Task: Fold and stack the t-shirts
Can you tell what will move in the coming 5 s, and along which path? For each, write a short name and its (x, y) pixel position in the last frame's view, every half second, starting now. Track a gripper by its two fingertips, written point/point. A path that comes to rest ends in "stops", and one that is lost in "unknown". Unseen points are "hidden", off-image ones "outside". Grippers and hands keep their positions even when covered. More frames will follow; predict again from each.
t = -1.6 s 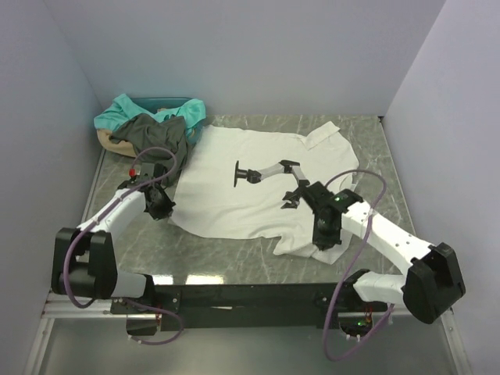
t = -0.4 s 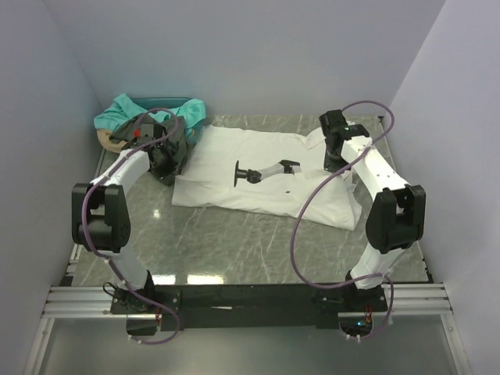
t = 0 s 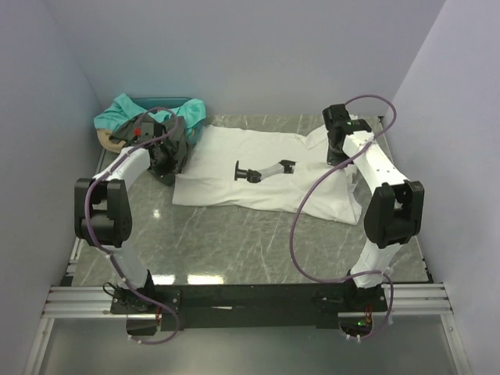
white printed t-shirt: (269, 171) (269, 171) (269, 171) (269, 171) (269, 171) (269, 171) (270, 174) (274, 180) (277, 184) stops
robot's left gripper: (176, 172)/(176, 172) (170, 172)/(187, 159) (168, 205)/(187, 192) (173, 205)/(188, 194) (178, 202)/(187, 194) (182, 195)/(182, 195) (179, 197)/(179, 197) (174, 212)/(180, 207) (170, 201)/(189, 188) (203, 198)/(222, 188) (204, 202)/(223, 192)
robot's right gripper: (340, 167)/(340, 167) (330, 163)/(347, 166) (348, 203)/(364, 213) (349, 215)/(360, 225) (350, 221)/(359, 229) (355, 222)/(355, 222) (363, 219)/(363, 219) (371, 218)/(372, 219) (360, 186)/(377, 196) (314, 184)/(328, 191) (312, 197)/(325, 204)

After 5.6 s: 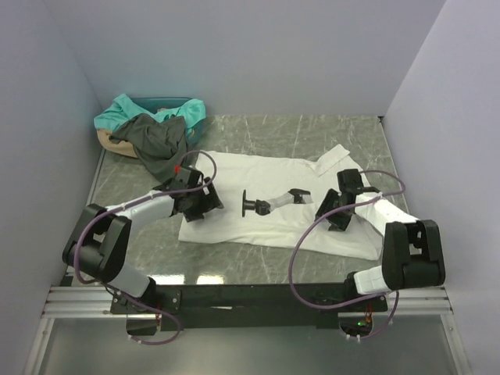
white printed t-shirt: (280, 203) (279, 207) (278, 209) (278, 209) (279, 209) (279, 211) (280, 216) (280, 221) stops
robot's left gripper: (204, 216)/(223, 206) (201, 206)/(223, 196) (203, 211)/(224, 202) (204, 209)/(225, 201) (204, 209)/(225, 201) (204, 211)/(224, 203) (206, 227)/(226, 218) (206, 209)/(229, 199) (188, 200)/(210, 188) (181, 199)/(203, 186) (180, 200)/(201, 186)
robot's right gripper: (315, 221)/(329, 229) (325, 198)/(341, 207) (343, 201)/(357, 211) (346, 197)/(360, 207) (328, 206)/(341, 215) (330, 213)/(343, 222) (334, 224)/(348, 234) (344, 184)/(357, 194) (348, 159)/(358, 167) stops

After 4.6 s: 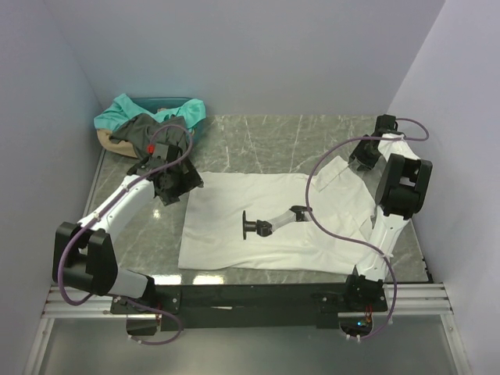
robot's left gripper: (180, 199)/(202, 185) (180, 202)/(201, 188) (181, 204)/(202, 191) (183, 199)/(204, 187) (188, 179)/(200, 173) (191, 172)/(199, 169) (193, 171)/(199, 168) (194, 171)/(200, 169) (194, 172)/(199, 170) stops
robot's right gripper: (349, 162)/(357, 168) (346, 162)/(354, 167) (347, 164)/(350, 166) (347, 163)/(347, 163) (348, 162)/(348, 162) (347, 164)/(347, 164) (347, 165)/(347, 165) (347, 166)/(347, 166) (347, 167)/(347, 167) (347, 168)/(347, 168) (350, 162)/(350, 162)

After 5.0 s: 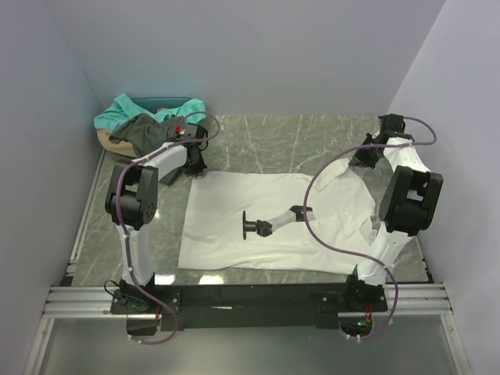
white printed t-shirt: (280, 221) (280, 222) (280, 226) (280, 231) (280, 235) (280, 236) (280, 236) (280, 235) (276, 223) (274, 217) (273, 216)
robot's left gripper: (198, 174)/(198, 174) (194, 170)/(194, 170) (191, 176)/(191, 176) (188, 188)/(188, 188) (182, 197)/(187, 195) (171, 211)/(191, 200) (196, 207)/(216, 196) (201, 210)/(220, 201) (203, 190)/(222, 181) (201, 170)/(221, 163) (197, 166)/(218, 158)
robot's right gripper: (350, 163)/(350, 163) (356, 163)/(356, 163) (359, 180)/(359, 180) (359, 205)/(359, 205) (361, 221)/(361, 221) (362, 209)/(377, 220) (336, 200)/(347, 210) (327, 194)/(337, 203) (324, 191)/(333, 200) (326, 157)/(335, 165) (292, 195)/(304, 198)

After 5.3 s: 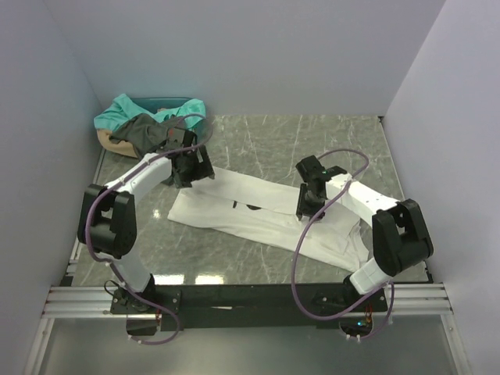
robot's left gripper: (193, 185)/(214, 176) (192, 187)/(213, 178) (192, 187)/(213, 178) (191, 189)/(212, 180) (191, 190)/(212, 181) (190, 194)/(211, 185) (189, 195)/(210, 186) (188, 197)/(209, 187) (188, 197)/(209, 188) (193, 192)/(214, 183) (208, 197)/(228, 189)
robot's right gripper: (299, 219)/(309, 221) (302, 228)/(308, 229) (305, 224)/(305, 224) (305, 220)/(312, 221) (288, 228)/(295, 228) (295, 235)/(301, 234) (298, 235)/(300, 235) (297, 234)/(297, 234) (288, 236)/(288, 236) (288, 224)/(299, 226) (324, 207)/(334, 214)

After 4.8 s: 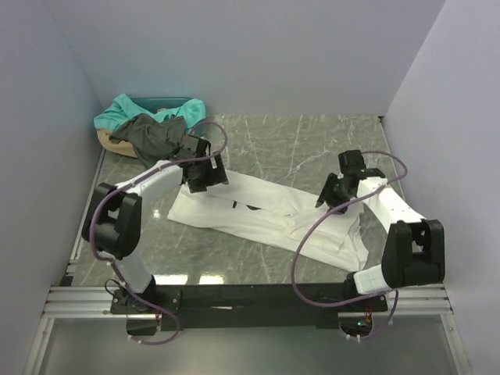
white printed t-shirt: (273, 216) (273, 209) (272, 202) stops
robot's left gripper: (207, 189)/(228, 181) (206, 196)/(226, 187) (201, 199)/(220, 188) (216, 180)/(236, 173) (249, 189)/(271, 187) (254, 191)/(276, 190) (253, 191)/(275, 190) (251, 195)/(273, 193) (252, 195)/(274, 194) (212, 173)/(232, 166) (201, 180)/(221, 172)
robot's right gripper: (315, 206)/(326, 212) (328, 201)/(338, 208) (327, 169)/(337, 175) (340, 185)/(349, 190) (340, 214)/(346, 218) (340, 217)/(344, 221) (342, 221)/(342, 221) (344, 220)/(344, 220) (343, 228)/(344, 229) (346, 191)/(354, 196) (342, 176)/(349, 180)

